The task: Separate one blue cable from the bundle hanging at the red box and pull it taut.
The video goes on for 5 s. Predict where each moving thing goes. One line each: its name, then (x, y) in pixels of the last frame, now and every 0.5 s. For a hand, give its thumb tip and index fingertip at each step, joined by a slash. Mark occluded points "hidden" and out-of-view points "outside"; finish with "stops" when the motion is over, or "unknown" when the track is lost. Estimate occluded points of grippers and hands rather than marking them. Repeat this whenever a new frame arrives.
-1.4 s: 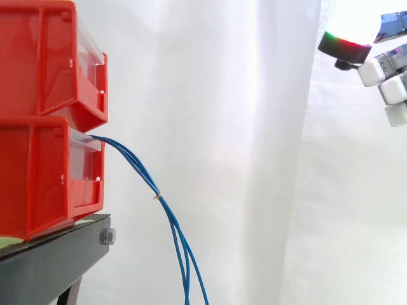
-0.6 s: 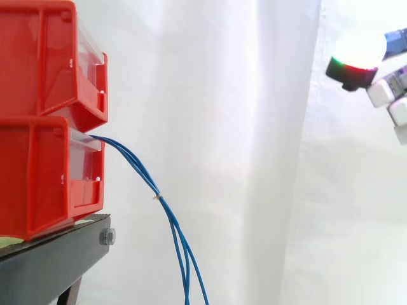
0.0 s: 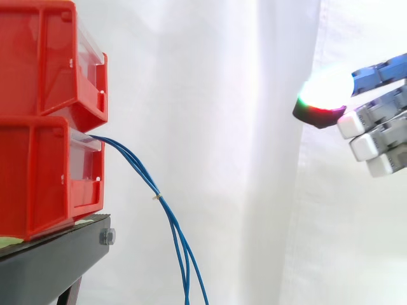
five-fingered robot hand: (406, 10)/(310, 88) (371, 56)/(285, 130) (335, 102)/(260, 172) (304, 139)/(239, 206) (296, 141)/(233, 205) (294, 139)/(231, 202) (286, 150)/(223, 212) (254, 202)/(189, 265) (231, 227)/(156, 293) (224, 210)/(132, 283) (219, 185)/(122, 258)

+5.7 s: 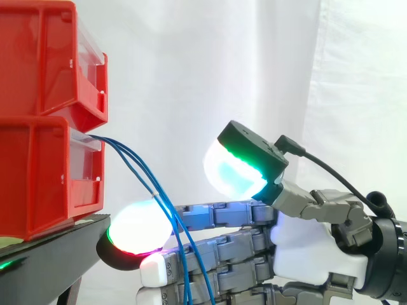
blue cable with tape marker: (160, 203) (160, 203) (174, 197) (192, 186) (207, 171) (208, 175) (209, 176) (209, 176) (195, 179) (152, 209) (150, 212)
blue cable: (169, 201) (171, 201) (183, 198) (199, 191) (218, 174) (217, 176) (215, 181) (216, 181) (218, 176) (210, 182) (198, 191)
blue cable: (165, 198) (167, 198) (178, 194) (194, 186) (211, 171) (211, 174) (211, 177) (211, 177) (212, 175) (205, 180) (194, 187)
five-fingered robot hand: (211, 164)/(119, 227) (204, 172)/(126, 224) (202, 168)/(147, 210) (204, 165)/(171, 194) (211, 145)/(184, 168) (204, 151)/(190, 174) (211, 155)/(191, 178) (212, 143)/(194, 178) (213, 162)/(196, 173) (220, 163)/(188, 180) (211, 137)/(178, 194)

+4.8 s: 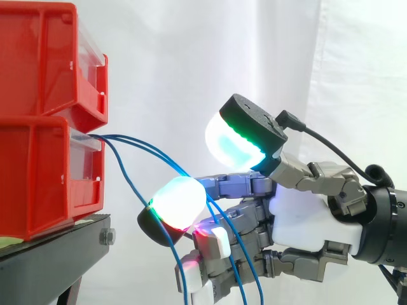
blue cable: (200, 189) (195, 193) (201, 193) (211, 186) (218, 182) (226, 170) (233, 158) (239, 151) (243, 150) (245, 148) (237, 145)
blue cable: (196, 186) (191, 189) (199, 192) (209, 184) (213, 179) (218, 166) (224, 153) (228, 145) (231, 145) (233, 146) (230, 149)
five-fingered robot hand: (212, 137)/(181, 193) (211, 139)/(174, 197) (211, 145)/(174, 198) (207, 149)/(173, 200) (212, 141)/(179, 193) (211, 133)/(185, 174) (210, 126)/(191, 156) (210, 121)/(197, 145) (213, 121)/(201, 145) (214, 118)/(204, 145) (211, 107)/(202, 143)

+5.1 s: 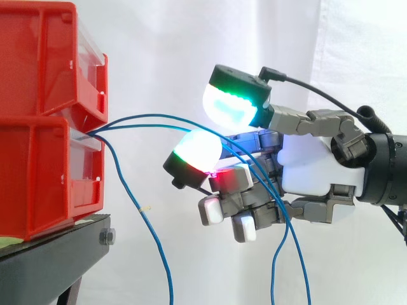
blue cable: (236, 145) (224, 151) (228, 151) (220, 151) (217, 163) (216, 164) (216, 166) (219, 174) (236, 178) (245, 182) (239, 191)
blue cable: (229, 149) (225, 153) (228, 152) (226, 154) (225, 151) (225, 152) (225, 151) (229, 152) (236, 157) (240, 166) (236, 175)
five-fingered robot hand: (210, 104)/(202, 143) (216, 128)/(198, 145) (214, 121)/(200, 144) (216, 133)/(202, 144) (229, 118)/(200, 146) (226, 154)/(203, 146) (225, 119)/(201, 145) (224, 97)/(198, 147) (225, 98)/(198, 153) (227, 106)/(199, 162) (229, 122)/(202, 177)

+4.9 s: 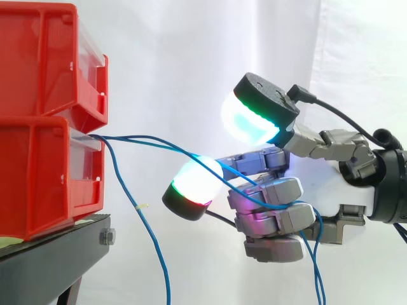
blue cable: (239, 191) (237, 191) (238, 185) (248, 156) (222, 162) (187, 177) (152, 192) stops
blue cable: (237, 173) (232, 186) (229, 191) (239, 167) (237, 156) (232, 149) (228, 142) (232, 151) (237, 160) (241, 165) (241, 173)
five-fingered robot hand: (228, 116)/(200, 171) (230, 144)/(209, 202) (231, 159)/(216, 217) (229, 123)/(217, 172) (228, 108)/(213, 157) (227, 99)/(209, 149) (226, 89)/(204, 142) (232, 97)/(208, 153) (238, 105)/(213, 163) (241, 116)/(219, 172) (243, 128)/(223, 181)

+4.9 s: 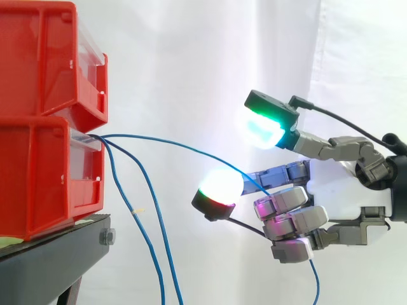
blue cable: (241, 172) (240, 176) (237, 180) (235, 184) (232, 189) (231, 188) (231, 188) (232, 186) (239, 178) (244, 171) (243, 170)
five-fingered robot hand: (244, 125)/(223, 180) (240, 138)/(223, 184) (237, 150)/(222, 189) (234, 162)/(220, 194) (231, 175)/(218, 198) (227, 175)/(214, 196) (222, 174)/(211, 193) (219, 170)/(209, 189) (222, 150)/(215, 182) (226, 140)/(219, 176) (229, 157)/(220, 176)

